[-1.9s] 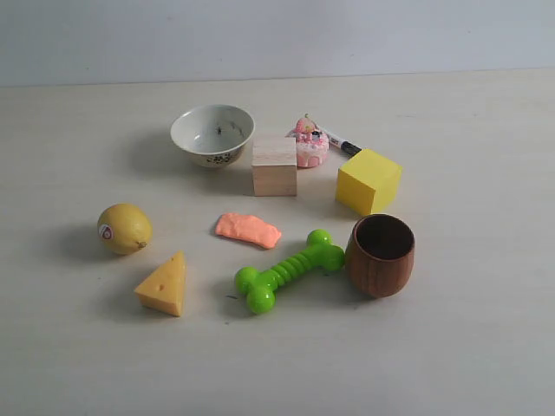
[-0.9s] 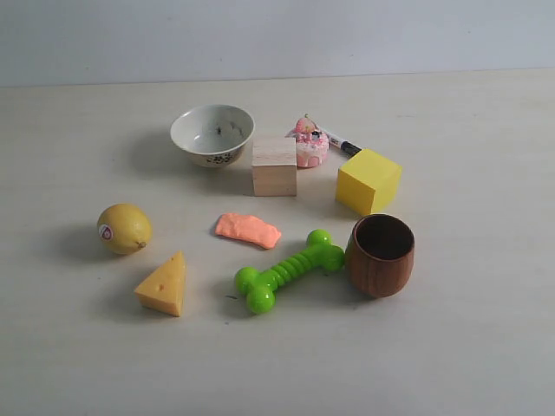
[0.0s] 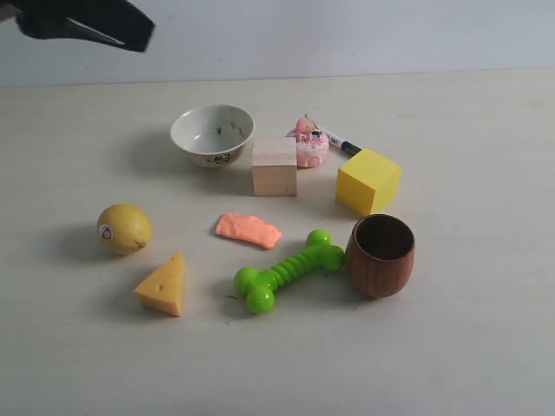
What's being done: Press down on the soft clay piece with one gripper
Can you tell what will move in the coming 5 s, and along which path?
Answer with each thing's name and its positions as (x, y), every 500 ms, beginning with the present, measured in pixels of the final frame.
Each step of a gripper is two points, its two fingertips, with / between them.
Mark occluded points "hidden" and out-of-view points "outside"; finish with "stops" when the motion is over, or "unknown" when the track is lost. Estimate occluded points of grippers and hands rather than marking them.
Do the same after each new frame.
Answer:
black robot gripper: (143, 49)/(147, 43) (221, 168)/(226, 166) (237, 189)/(242, 187) (247, 186)/(251, 185) (256, 189)/(261, 187) (265, 208)/(270, 207) (250, 219)/(255, 218) (245, 225)/(250, 225) (245, 230)/(250, 230) stops

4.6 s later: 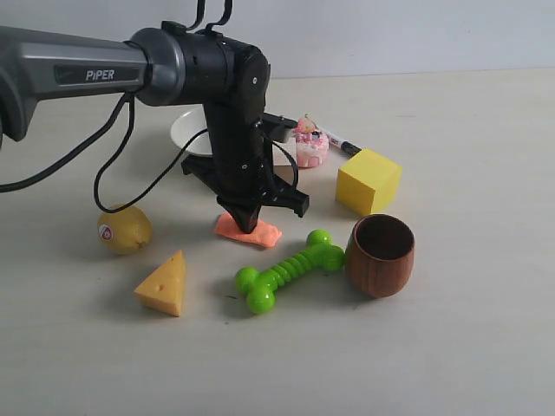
salmon-pink clay piece: (248, 230) (248, 230) (248, 229) (247, 228) (245, 228) (228, 225) (238, 227) stops
black robot gripper: (245, 231)/(250, 231) (245, 232)/(250, 232) (245, 232)/(250, 232) (243, 232)/(248, 232) (241, 232)/(247, 232) (224, 229)/(230, 229) (219, 217)/(240, 229) (221, 217)/(238, 225) (217, 210)/(232, 218) (217, 201)/(232, 208) (218, 207)/(223, 209)

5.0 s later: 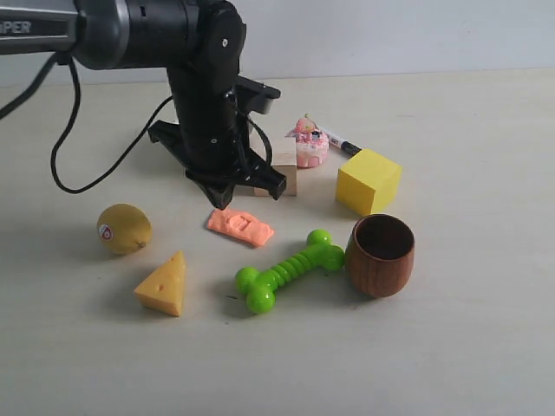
black robot gripper: (218, 207)/(223, 209) (157, 185)/(161, 185) outside outside outside outside outside outside outside outside outside

